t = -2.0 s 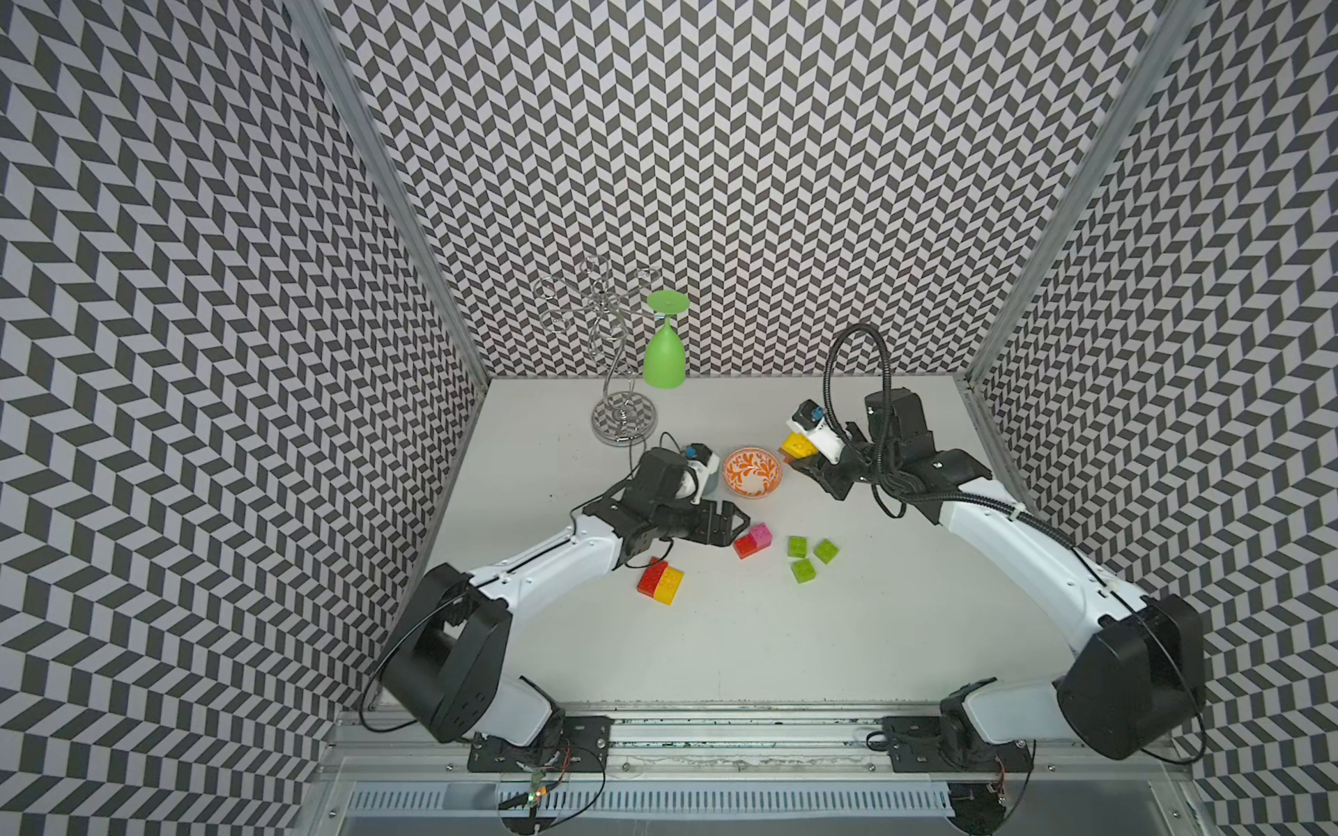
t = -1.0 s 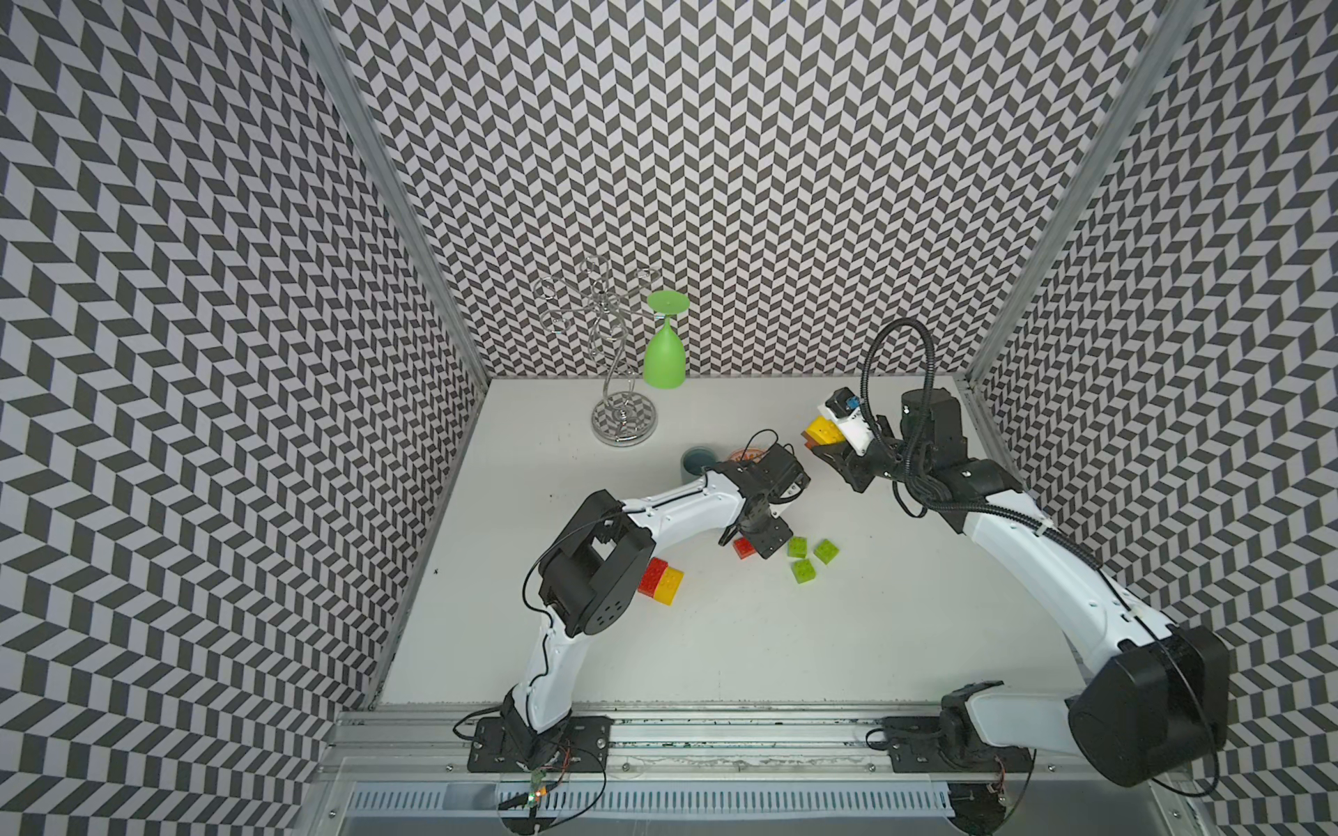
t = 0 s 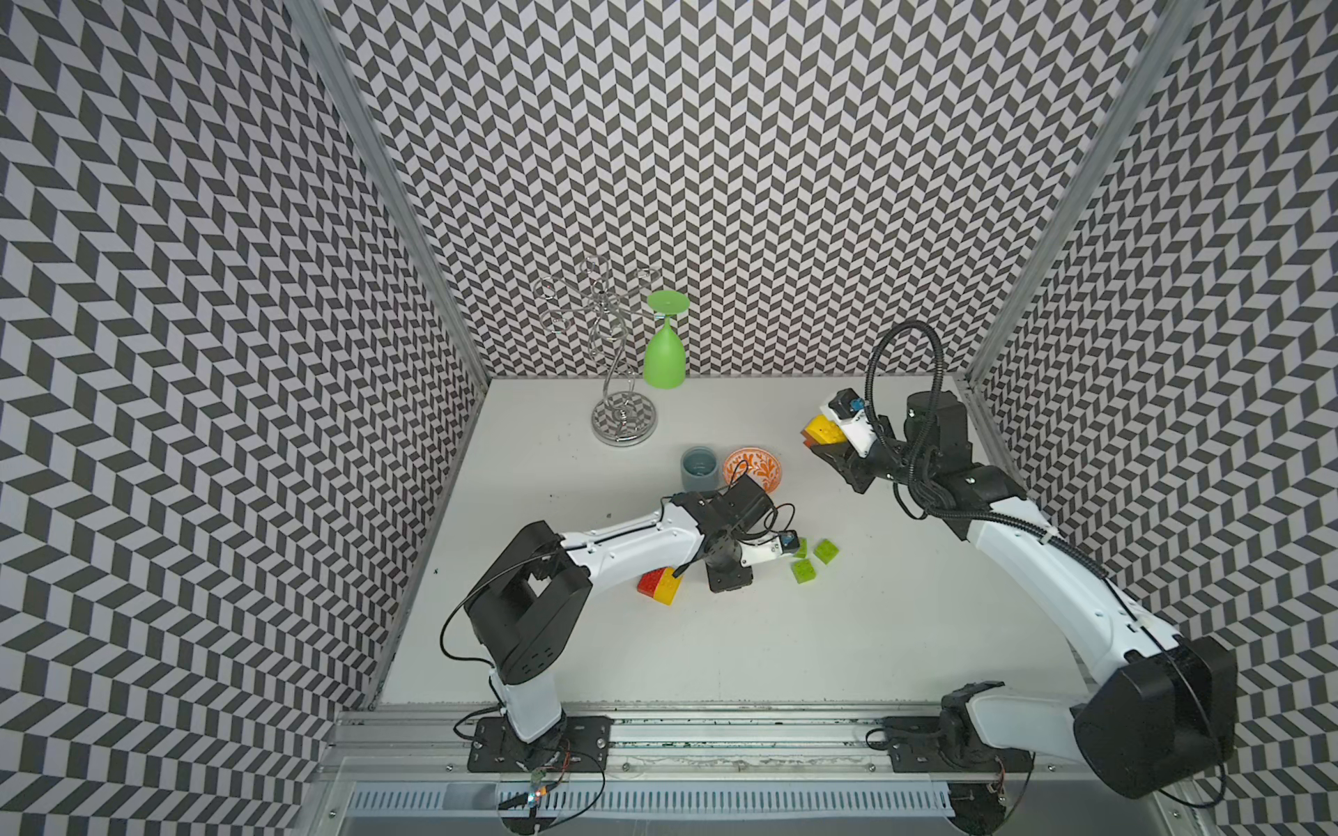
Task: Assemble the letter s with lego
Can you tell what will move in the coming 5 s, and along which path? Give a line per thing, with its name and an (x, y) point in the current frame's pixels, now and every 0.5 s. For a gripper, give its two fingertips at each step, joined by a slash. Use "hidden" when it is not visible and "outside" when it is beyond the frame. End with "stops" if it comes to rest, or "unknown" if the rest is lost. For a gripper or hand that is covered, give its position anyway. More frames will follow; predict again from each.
yellow and brown lego piece: (824, 433) (798, 454) (771, 477) (744, 521) (738, 564) (739, 575) stops
left gripper: (713, 587)/(748, 583) (681, 558)/(712, 534) (648, 524)/(672, 480) (631, 516)/(650, 463) (637, 530)/(654, 480) stops
right gripper: (809, 445)/(832, 428) (787, 468)/(807, 450) (763, 493)/(781, 473) (740, 537)/(755, 516) (738, 579)/(748, 558) (741, 589)/(749, 568) stops

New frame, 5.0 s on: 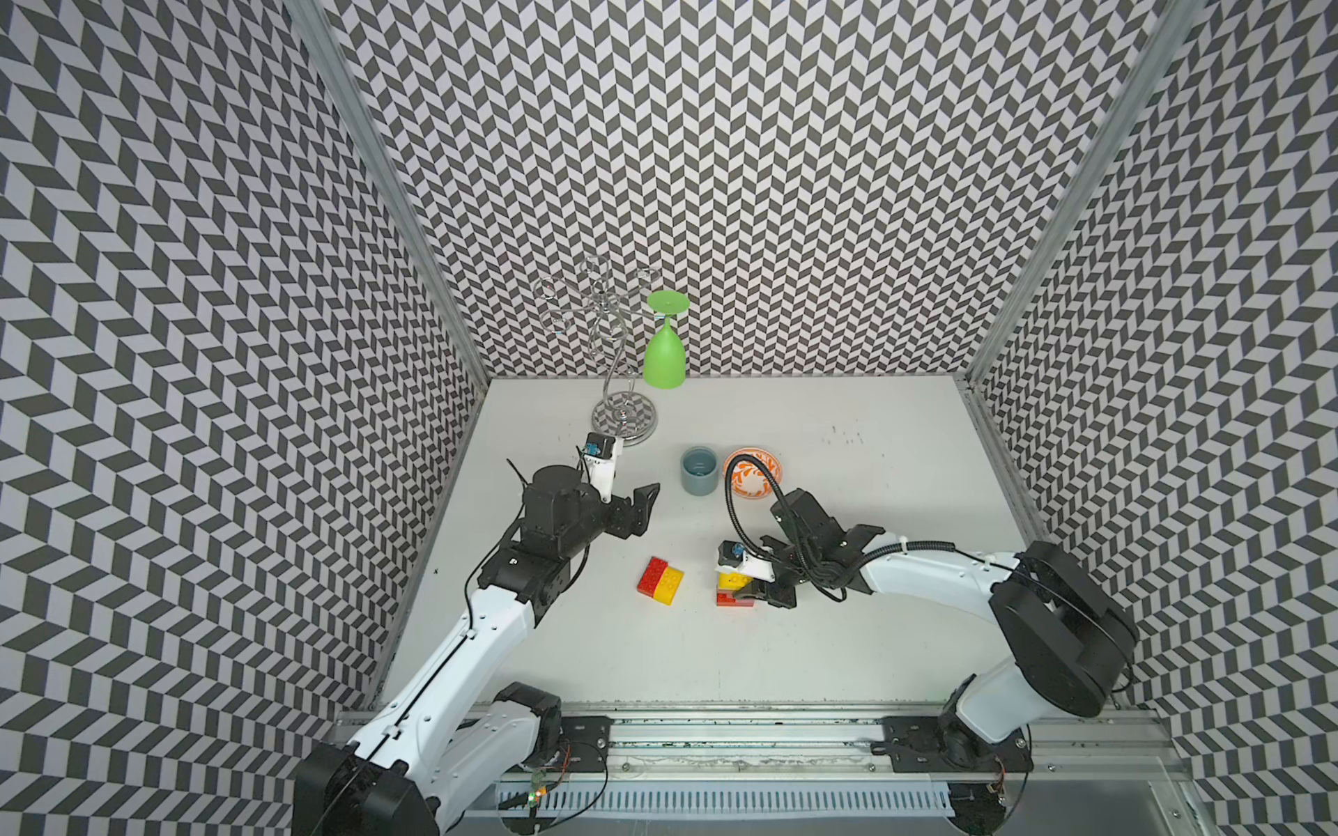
right gripper: (734, 596)/(748, 575) (734, 596)/(746, 575) (734, 596)/(746, 575) (743, 608)/(751, 570) (751, 613)/(761, 568) (752, 611)/(774, 570) (745, 613)/(776, 576) (740, 629)/(766, 588) (736, 635)/(762, 596) (728, 628)/(755, 592) (731, 621)/(755, 592)

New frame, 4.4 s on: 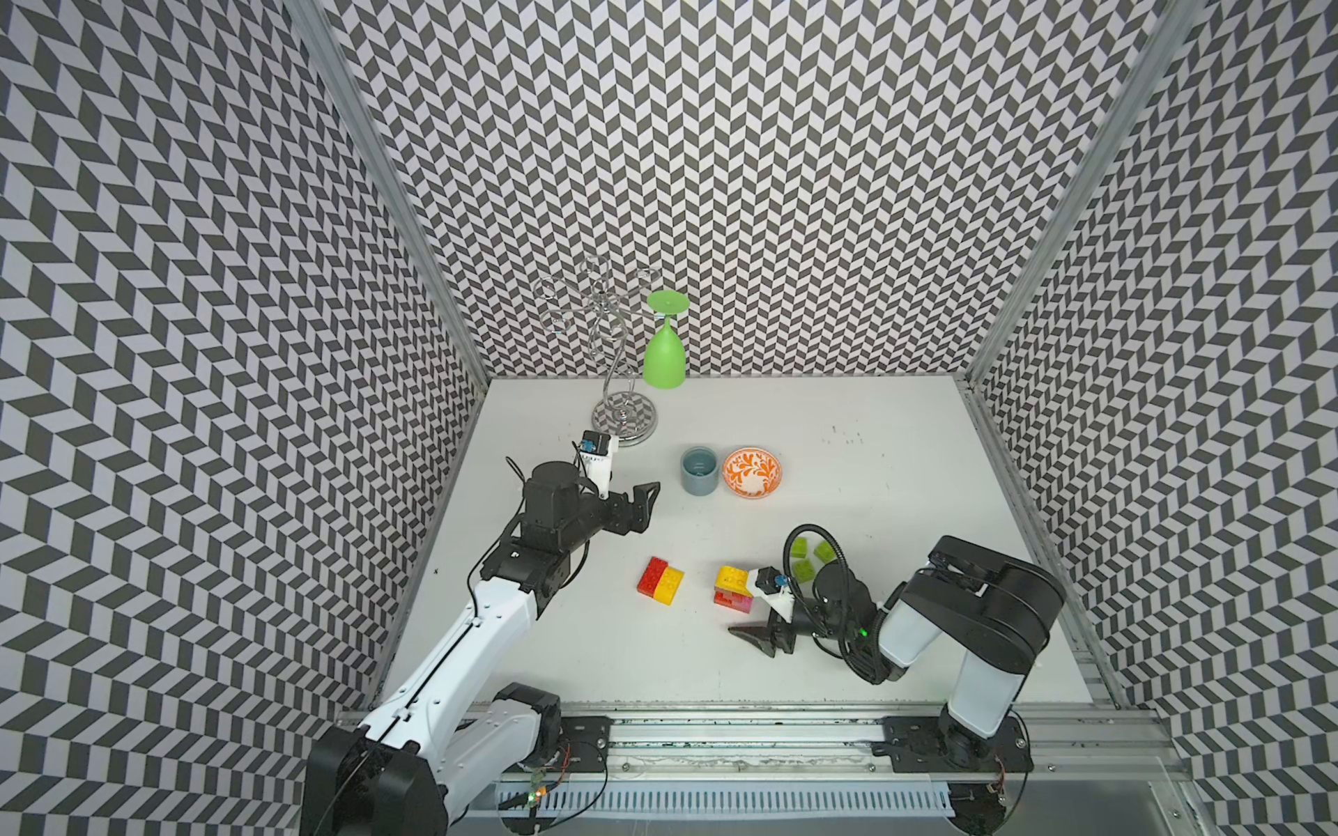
yellow and brown lego piece: (734, 581) (735, 580) (735, 579) (723, 561) (700, 526) (704, 527) (711, 529) stops
red and pink lego piece: (732, 598) (733, 598) (733, 598) (720, 583) (700, 556) (706, 559) (711, 560) stops
left gripper: (644, 529)/(661, 483) (644, 529)/(661, 483) (644, 529)/(661, 483) (642, 527)/(659, 480) (637, 520)/(652, 472) (636, 518)/(650, 470) (636, 518)/(650, 470) (636, 518)/(650, 470) (644, 526)/(655, 482) (653, 534)/(660, 494) (653, 545)/(663, 515)
right gripper: (727, 629)/(755, 591) (731, 623)/(755, 592) (734, 616)/(755, 593) (723, 597)/(741, 577) (706, 566)/(721, 548) (711, 566)/(725, 548) (716, 567)/(728, 548) (717, 562)/(730, 543) (762, 532)/(762, 503) (807, 501)/(794, 463) (832, 486)/(811, 445)

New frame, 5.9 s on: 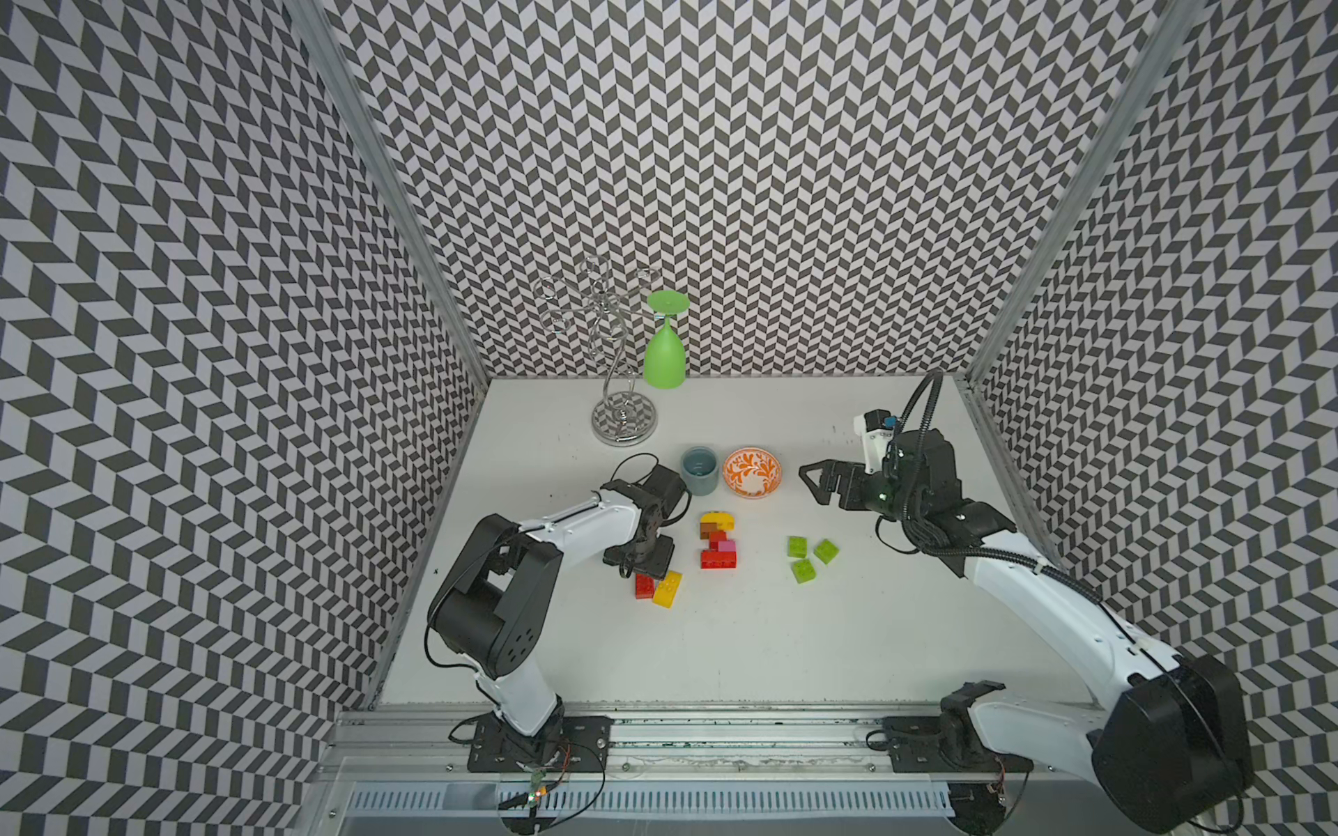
long red lego brick: (644, 581) (645, 572) (682, 516) hidden (745, 617) stops
left gripper: (627, 573)/(663, 577) (632, 563)/(665, 570) (669, 516)/(696, 525) (735, 605)/(768, 597) (743, 629)/(779, 627) (735, 610)/(771, 603) (673, 530)/(697, 494) (618, 522)/(634, 481) stops
right gripper: (822, 502)/(799, 470) (823, 502)/(800, 470) (828, 506)/(805, 468) (855, 510)/(831, 460) (865, 515)/(844, 459) (856, 509)/(837, 461) (822, 524)/(812, 494) (794, 572)/(790, 544) (791, 580)/(787, 554) (776, 584)/(771, 559) (752, 591)/(748, 566)

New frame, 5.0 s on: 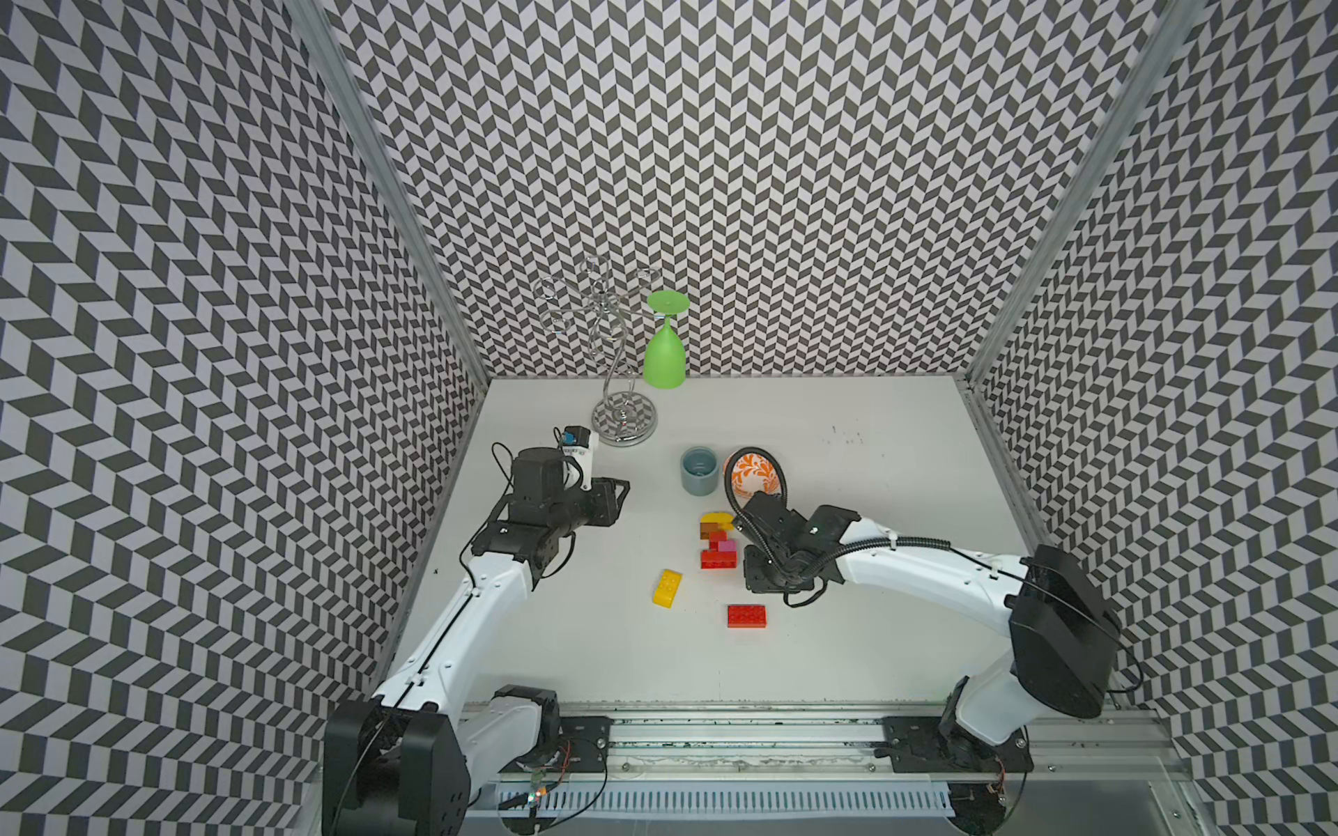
right gripper: (753, 589)/(748, 564) (740, 615)/(738, 592) (742, 618)/(740, 595) (740, 614)/(742, 593) (738, 612)/(742, 591) (736, 610)/(742, 591) (736, 610)/(742, 591) (731, 609)/(737, 590) (722, 607)/(726, 586) (719, 603)/(723, 582) (740, 581)/(755, 572)

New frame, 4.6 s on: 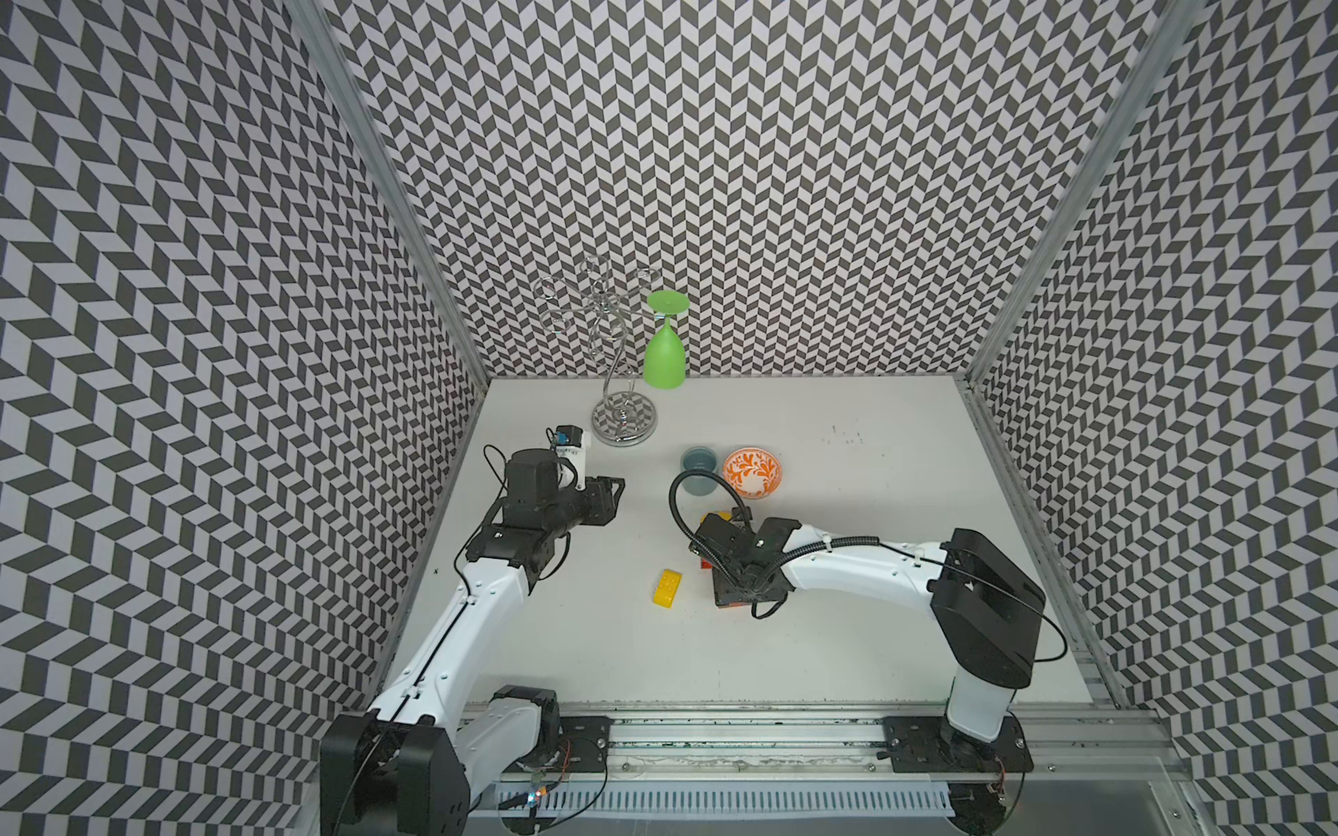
small green lego brick: hidden hidden (797, 545) hidden hidden hidden hidden (746, 631) stops
right gripper: (719, 602)/(723, 581) (747, 574)/(766, 568) (776, 545)/(809, 556) (777, 549)/(806, 556) (766, 570)/(793, 574) (740, 625)/(767, 629) (749, 584)/(781, 593) (776, 534)/(817, 554) (800, 528)/(848, 558) (805, 541)/(845, 566) (809, 545)/(843, 564)

